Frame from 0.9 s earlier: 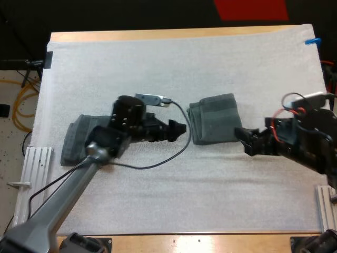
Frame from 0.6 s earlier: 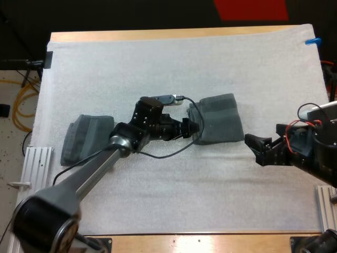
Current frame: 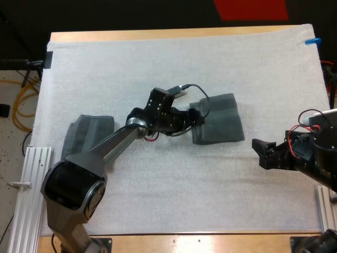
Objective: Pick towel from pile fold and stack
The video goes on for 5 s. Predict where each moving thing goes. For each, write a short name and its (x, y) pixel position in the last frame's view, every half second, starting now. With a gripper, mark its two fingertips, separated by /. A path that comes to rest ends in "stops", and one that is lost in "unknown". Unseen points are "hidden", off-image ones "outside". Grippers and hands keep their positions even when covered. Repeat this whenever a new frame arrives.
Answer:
folded dark grey towel: (216, 119) (217, 119) (218, 121) (151, 125) (96, 128) (87, 128) (88, 131) stops
robot's left gripper: (192, 127)/(210, 117) (206, 128)/(226, 120) (213, 129)/(214, 129) (154, 126)/(155, 126) (96, 121)/(97, 121) (82, 121)/(83, 121) (74, 119)/(85, 120) (70, 118)/(84, 119) (81, 142)/(94, 143) (85, 119)/(98, 119) (93, 120)/(105, 119)
robot's right gripper: (254, 144)/(285, 128) (254, 144)/(285, 128) (255, 143)/(286, 127) (245, 151)/(272, 135) (228, 155)/(249, 139) (210, 151)/(226, 136) (206, 150)/(222, 135) stops

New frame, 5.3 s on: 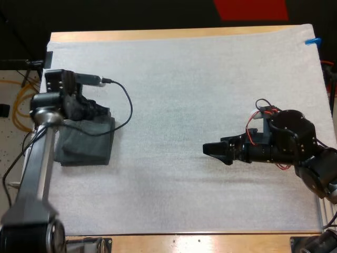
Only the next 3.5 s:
robot's left gripper: (84, 103)/(97, 102) (80, 91)/(94, 91) (82, 94)/(98, 96) (67, 111)/(84, 113) (61, 182)/(79, 185) (72, 202)/(89, 204) (77, 177)/(93, 179) (77, 177)/(93, 178)
robot's right gripper: (206, 149)/(221, 135) (227, 123)/(247, 113) (291, 107)/(318, 102) (303, 139)/outside (304, 172)/outside (304, 178)/outside (303, 172)/outside (297, 176)/(333, 166)

